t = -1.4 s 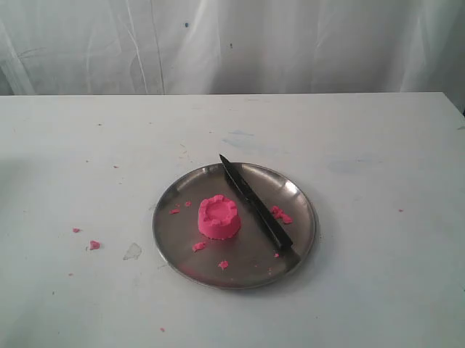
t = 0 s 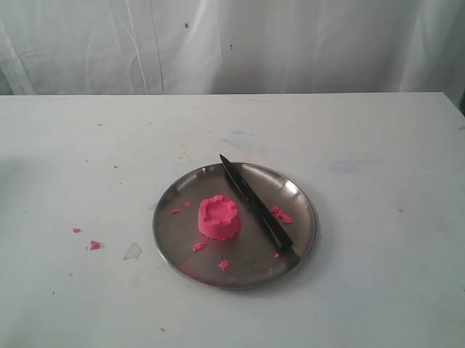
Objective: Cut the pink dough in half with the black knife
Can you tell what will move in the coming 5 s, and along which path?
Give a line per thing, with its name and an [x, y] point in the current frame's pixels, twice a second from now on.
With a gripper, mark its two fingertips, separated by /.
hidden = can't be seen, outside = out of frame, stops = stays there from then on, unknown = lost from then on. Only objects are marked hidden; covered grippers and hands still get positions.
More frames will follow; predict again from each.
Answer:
black knife: [256, 202] [256, 202] [256, 202] [256, 202] [256, 202] [256, 201] [267, 174] [302, 189] [297, 226] [289, 234] [283, 239]
robot's right gripper: outside [395, 174]/[395, 174] [313, 174]/[313, 174] [252, 199]/[274, 189] [267, 239]/[291, 225] [273, 243]/[287, 234] [285, 211]/[298, 202] [336, 207]/[351, 195] [318, 264]/[335, 256] [318, 279]/[334, 270] [310, 276]/[327, 267]

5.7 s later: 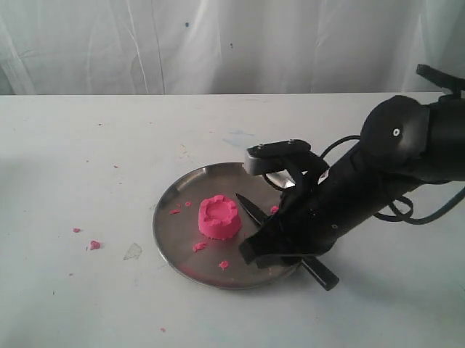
black knife: [283, 239] [283, 239] [283, 239] [284, 238] [287, 237] [288, 236] [285, 236] [282, 236] [279, 189] [277, 130] [336, 4]
robot's right gripper: [260, 262]/[278, 255] [390, 127]/[401, 131] [354, 226]/[370, 228] [292, 241]/[319, 241] [291, 246]/[311, 257] [292, 246]/[312, 257] [299, 264]/[321, 275] [293, 273]/[304, 281] [295, 271]/[302, 276] [292, 179]/[299, 182] [352, 96]/[363, 91]

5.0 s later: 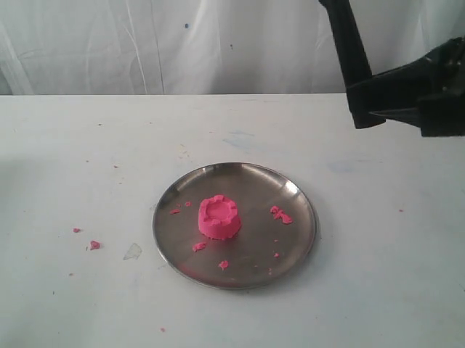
black knife: [336, 4] [351, 4] [365, 3] [364, 3] [364, 8] [358, 48] [300, 142] [282, 162] [262, 183] [248, 216] [248, 216]
robot's left gripper: outside outside outside outside [23, 230]/[26, 230] [130, 170]/[133, 170] [156, 181]/[158, 181] [197, 219]/[199, 220] [188, 179]/[190, 179] [188, 185]/[190, 185] [196, 180]/[198, 180]
robot's right gripper: [352, 96]/[363, 91] [361, 105]/[374, 100] [369, 93]/[382, 89] [369, 94]/[382, 89] [368, 96]/[381, 91] [384, 128]/[399, 124] [321, 209]/[332, 203] [315, 208]/[326, 200] [292, 228]/[301, 219] [285, 246]/[294, 237] [284, 243]/[293, 234]

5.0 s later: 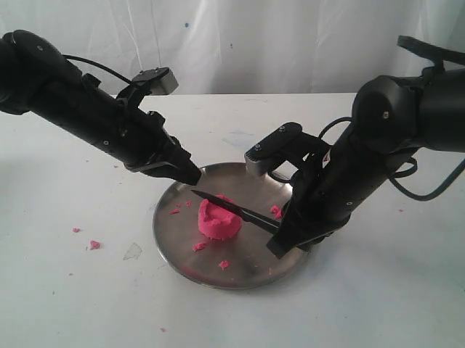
black knife: [248, 216] [247, 215] [245, 217] [244, 221] [243, 223] stops
robot's left gripper: [196, 180]/[198, 180] [194, 172]/[195, 172] [193, 203]/[195, 203] [202, 176]/[204, 177] [214, 167]/[216, 168] [215, 179]/[217, 180] [215, 180]/[217, 180] [194, 190]/[196, 191] [193, 190]/[195, 190] [199, 164]/[200, 164] [201, 185]/[203, 186]
robot's right gripper: [284, 243]/[293, 234] [281, 243]/[290, 234] [278, 247]/[287, 239] [278, 256]/[287, 248] [276, 264]/[286, 256] stops

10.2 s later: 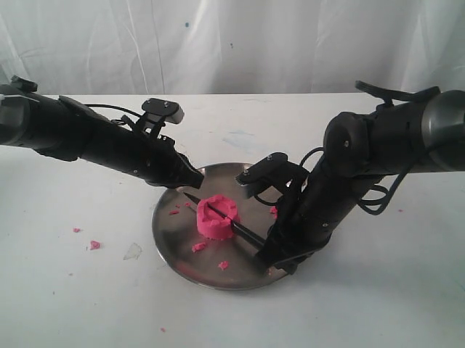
robot's left gripper: [201, 181]/[203, 181] [201, 181]/[203, 181] [200, 192]/[202, 193] [201, 198]/[202, 198] stops

